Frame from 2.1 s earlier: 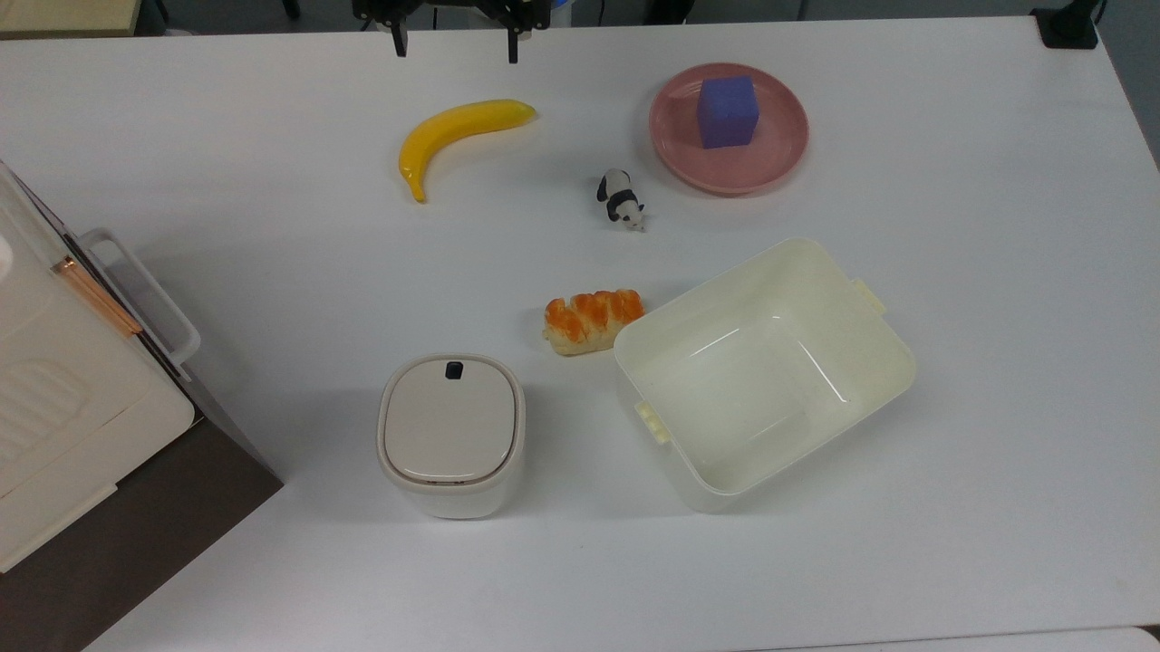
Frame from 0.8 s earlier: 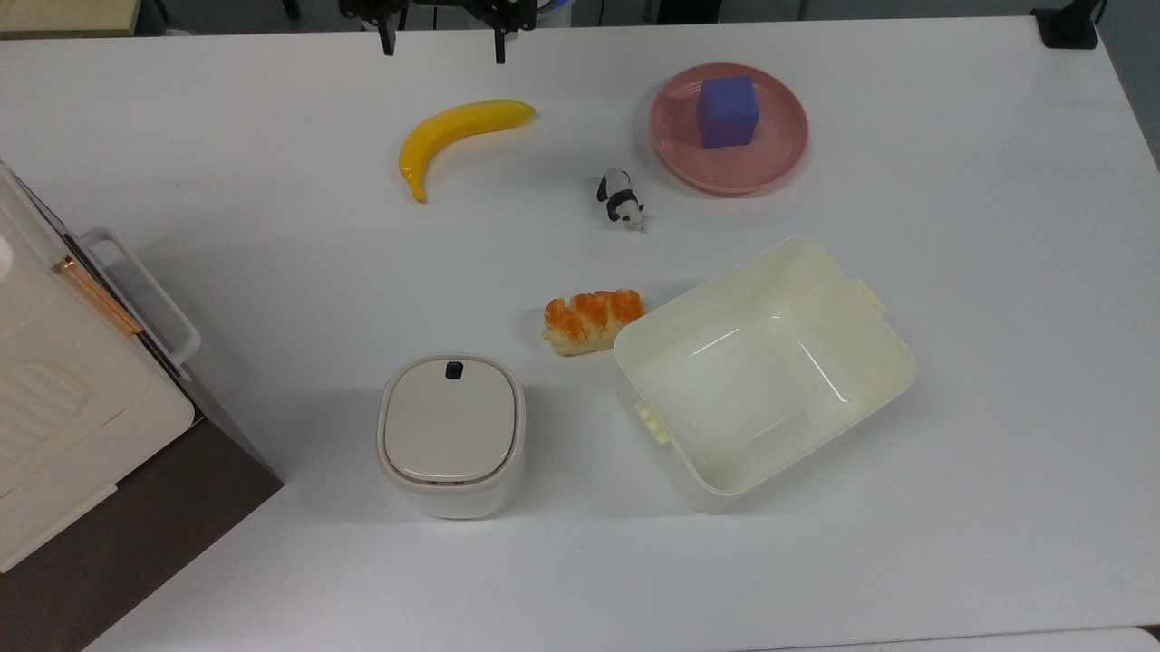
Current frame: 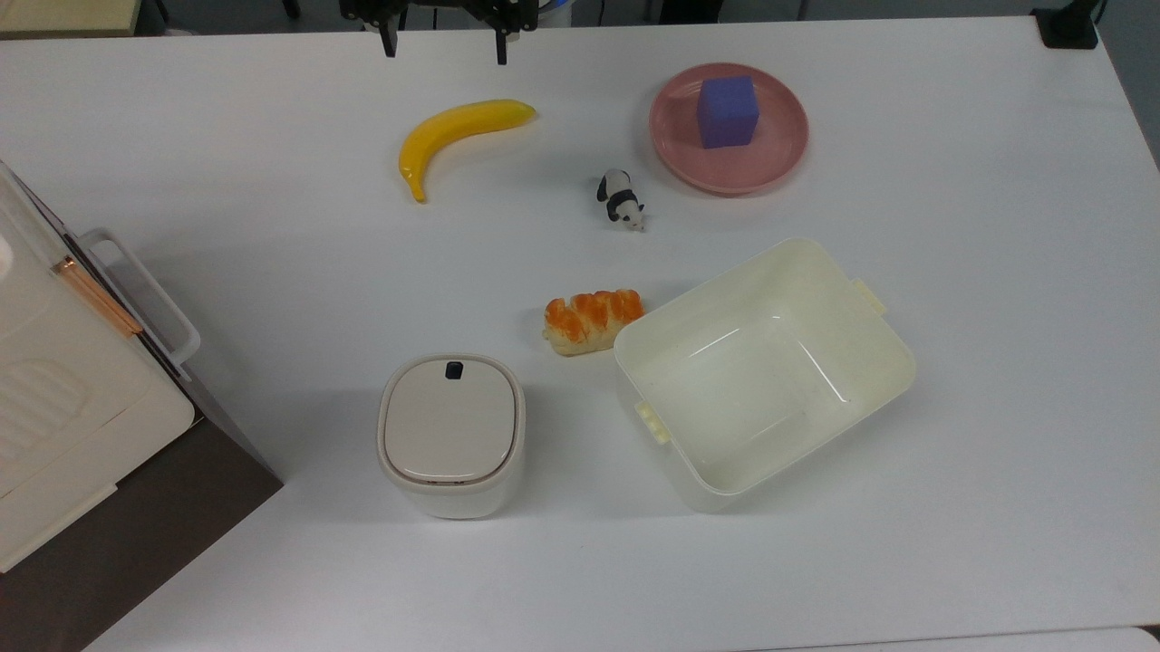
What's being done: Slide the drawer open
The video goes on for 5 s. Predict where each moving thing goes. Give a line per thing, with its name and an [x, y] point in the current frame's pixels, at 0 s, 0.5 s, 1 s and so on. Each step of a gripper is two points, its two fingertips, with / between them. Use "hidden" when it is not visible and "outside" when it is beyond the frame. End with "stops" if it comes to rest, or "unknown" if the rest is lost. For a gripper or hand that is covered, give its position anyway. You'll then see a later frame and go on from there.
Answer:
gripper: [397, 51]/[497, 57] [398, 54]/[499, 58] [402, 69]/[502, 64] [400, 118]/[491, 88] [341, 202]/[429, 168] [256, 270]/[342, 233] [182, 288]/[271, 256] [156, 304]/[242, 275] [146, 304]/[205, 284] [153, 304]/[189, 292] [146, 303]/[187, 289]

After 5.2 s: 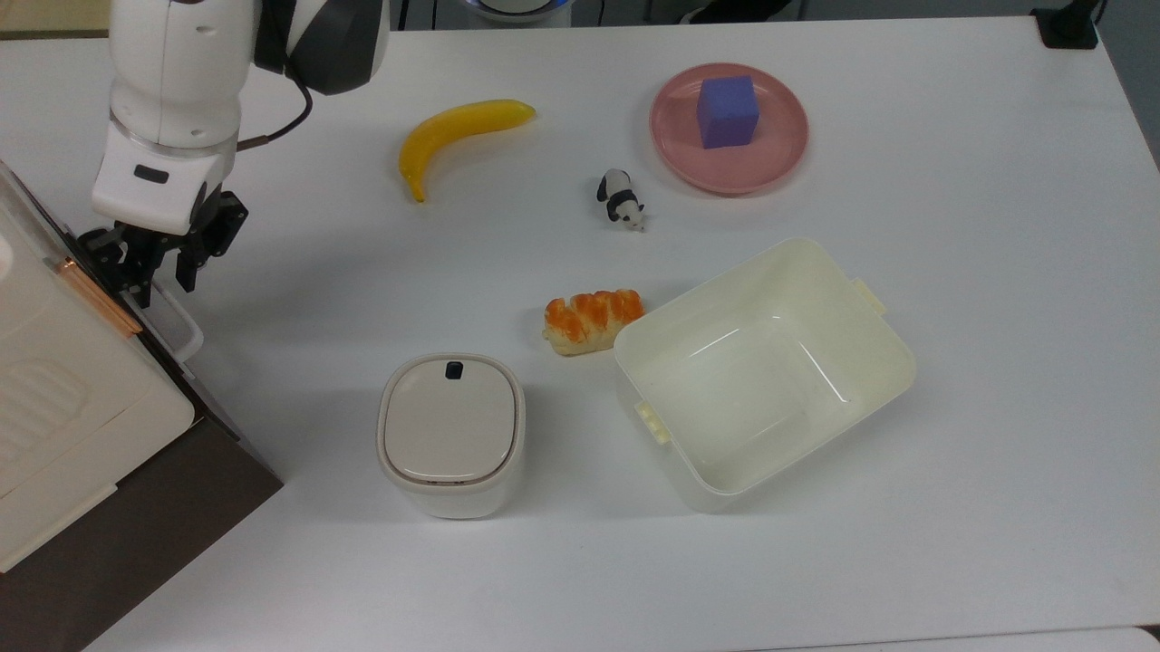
wooden drawer with white handle: [63, 346] [63, 346] [64, 345] [67, 344] [77, 339] [112, 320] [141, 305] stops
gripper: [141, 301]/[184, 287] [133, 293]/[172, 281] [143, 292]/[172, 283] [153, 290]/[166, 287] [155, 290]/[168, 286] [204, 263]/[216, 259] [233, 251]/[244, 247] [251, 262]/[293, 247] [333, 244]/[393, 228] [400, 165]/[494, 159] [405, 115]/[506, 122]

